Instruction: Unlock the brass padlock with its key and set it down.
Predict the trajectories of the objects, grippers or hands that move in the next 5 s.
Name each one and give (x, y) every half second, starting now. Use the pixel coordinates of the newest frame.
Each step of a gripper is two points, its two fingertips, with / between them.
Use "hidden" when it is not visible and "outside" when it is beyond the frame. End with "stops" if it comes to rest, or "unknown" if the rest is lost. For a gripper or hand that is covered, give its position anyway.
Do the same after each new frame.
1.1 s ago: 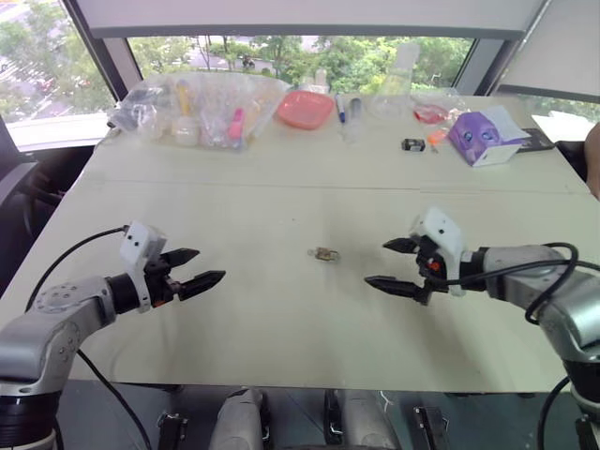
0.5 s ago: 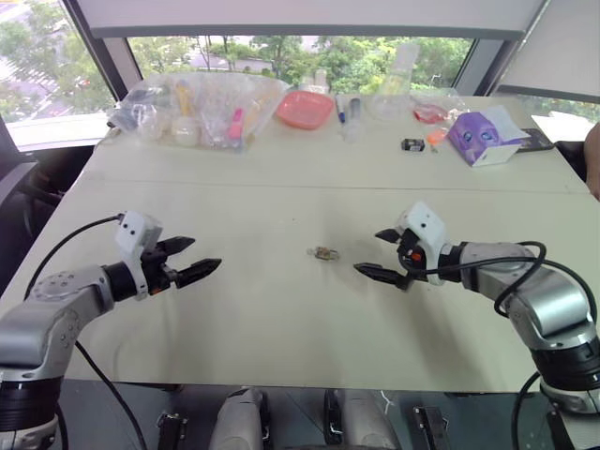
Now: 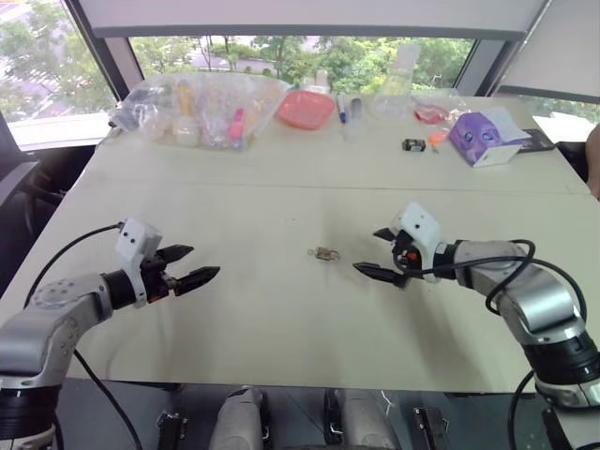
brass padlock: (326, 254) (327, 254) (327, 253) (318, 226) (309, 211) (302, 200) (302, 199) (302, 199) (302, 201) (300, 202) (296, 196)
small silver key: (312, 252) (313, 252) (313, 251) (305, 224) (294, 210) (286, 199) (286, 198) (287, 197) (287, 199) (285, 201) hidden
left gripper: (194, 248)/(220, 268) (203, 235)/(221, 266) (207, 232)/(227, 260) (226, 213)/(246, 233) (258, 205)/(270, 218) (283, 199)/(290, 206) (284, 198)/(289, 203) (285, 197)/(289, 201) (282, 189)/(287, 196) (273, 179)/(280, 192) (280, 180)/(287, 190)
right gripper: (372, 233)/(352, 265) (329, 232)/(317, 265) (329, 236)/(319, 263) (316, 220)/(314, 232) (307, 205)/(305, 218) (299, 192)/(297, 207) (299, 191)/(297, 206) (299, 190)/(296, 205) (299, 192)/(297, 208) (297, 194)/(295, 210) (301, 188)/(294, 211)

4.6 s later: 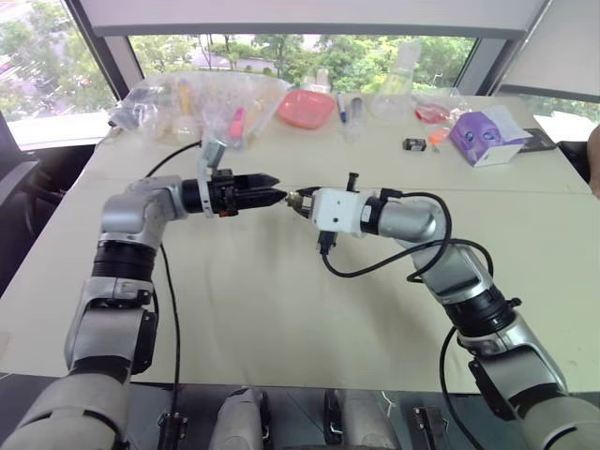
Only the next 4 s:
brass padlock: (298, 201) (295, 194) (292, 188) (294, 191) (297, 196) (297, 193) (297, 193) (303, 202) (324, 227)
left gripper: (279, 181)/(287, 194) (281, 180)/(287, 189) (282, 178)/(288, 184) (285, 182)/(291, 186) (289, 185)/(295, 190) (289, 182)/(295, 188) (289, 181)/(296, 187) (296, 188)/(302, 193) (321, 217)/(324, 219)
right gripper: (296, 192)/(293, 208) (302, 187)/(294, 212) (308, 181)/(295, 216) (319, 167)/(298, 201) (321, 174)/(300, 204) (325, 174)/(303, 200) (331, 161)/(309, 187) (334, 183)/(315, 211) (366, 232)/(352, 262)

